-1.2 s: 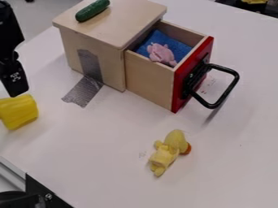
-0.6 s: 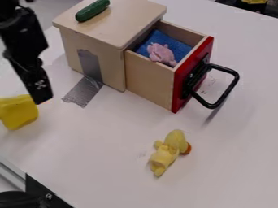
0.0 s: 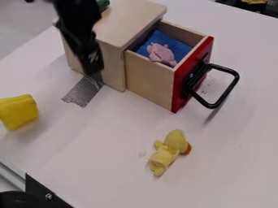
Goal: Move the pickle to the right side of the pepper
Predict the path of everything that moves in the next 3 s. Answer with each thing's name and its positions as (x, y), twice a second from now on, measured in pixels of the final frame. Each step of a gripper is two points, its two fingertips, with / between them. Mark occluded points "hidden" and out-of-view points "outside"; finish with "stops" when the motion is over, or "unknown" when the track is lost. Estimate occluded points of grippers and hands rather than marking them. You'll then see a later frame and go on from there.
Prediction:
green pickle: (93, 10) (93, 10) (93, 10) (91, 12) (85, 21) (60, 101) (51, 130)
black robot gripper: (95, 72)/(76, 55) (109, 19)/(88, 7) (109, 15)/(90, 5) (104, 19)/(88, 8) (93, 26)/(85, 18) (68, 104)/(58, 95) (59, 134)/(50, 125)

